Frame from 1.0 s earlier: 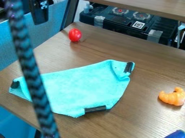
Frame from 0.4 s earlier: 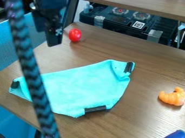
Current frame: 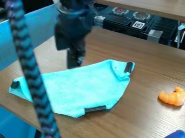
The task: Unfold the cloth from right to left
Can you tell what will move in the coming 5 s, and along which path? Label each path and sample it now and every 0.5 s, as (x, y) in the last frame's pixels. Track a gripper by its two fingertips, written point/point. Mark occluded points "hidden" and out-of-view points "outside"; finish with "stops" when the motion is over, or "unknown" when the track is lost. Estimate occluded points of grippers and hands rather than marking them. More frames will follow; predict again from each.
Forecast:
turquoise cloth with black tape: (77, 88) (77, 88) (77, 88) (77, 88) (77, 88) (77, 88) (77, 88) (77, 87) (77, 87) (76, 86) (77, 82)
black robot gripper: (60, 50)/(72, 68) (67, 73)/(78, 95) (72, 83)/(84, 105) (75, 92)/(86, 114) (75, 95)/(86, 117) (76, 97)/(86, 119) (76, 97)/(86, 120) (79, 102)/(81, 112) (79, 104)/(80, 111) (83, 76)/(86, 80) (75, 63)/(78, 66)

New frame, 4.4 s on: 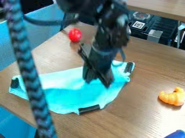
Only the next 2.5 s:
turquoise cloth with black tape: (76, 86) (77, 83) (78, 79) (79, 76) (77, 74) (76, 72)
black robot gripper: (85, 79)/(87, 82) (77, 65)/(79, 69) (68, 52)/(71, 55) (62, 40)/(64, 43) (60, 34)/(62, 37) (58, 28)/(60, 31)

